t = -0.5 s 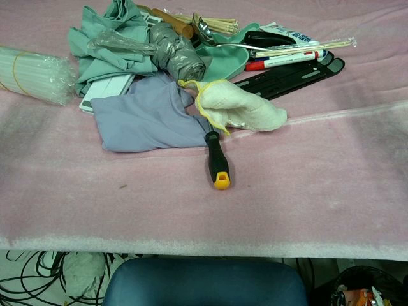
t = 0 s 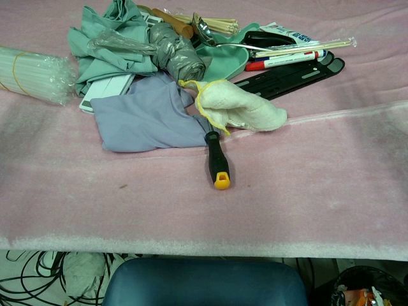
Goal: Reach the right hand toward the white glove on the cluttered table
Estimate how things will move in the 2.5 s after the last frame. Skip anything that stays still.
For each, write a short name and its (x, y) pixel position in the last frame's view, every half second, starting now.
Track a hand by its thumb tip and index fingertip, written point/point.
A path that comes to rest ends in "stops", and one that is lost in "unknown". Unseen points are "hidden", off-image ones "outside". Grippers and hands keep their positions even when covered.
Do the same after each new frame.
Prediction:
white glove with yellow trim: (237, 106) (237, 106) (237, 106) (234, 104) (229, 75) (225, 36)
screwdriver with black and yellow handle: (214, 143) (214, 143) (214, 143) (214, 146) (213, 153) (211, 156)
five-fingered robot hand: outside (384, 107)/(396, 17) (245, 133)/(231, 35) (221, 116)/(212, 56) (208, 65)/(207, 41) (203, 17)/(204, 0)

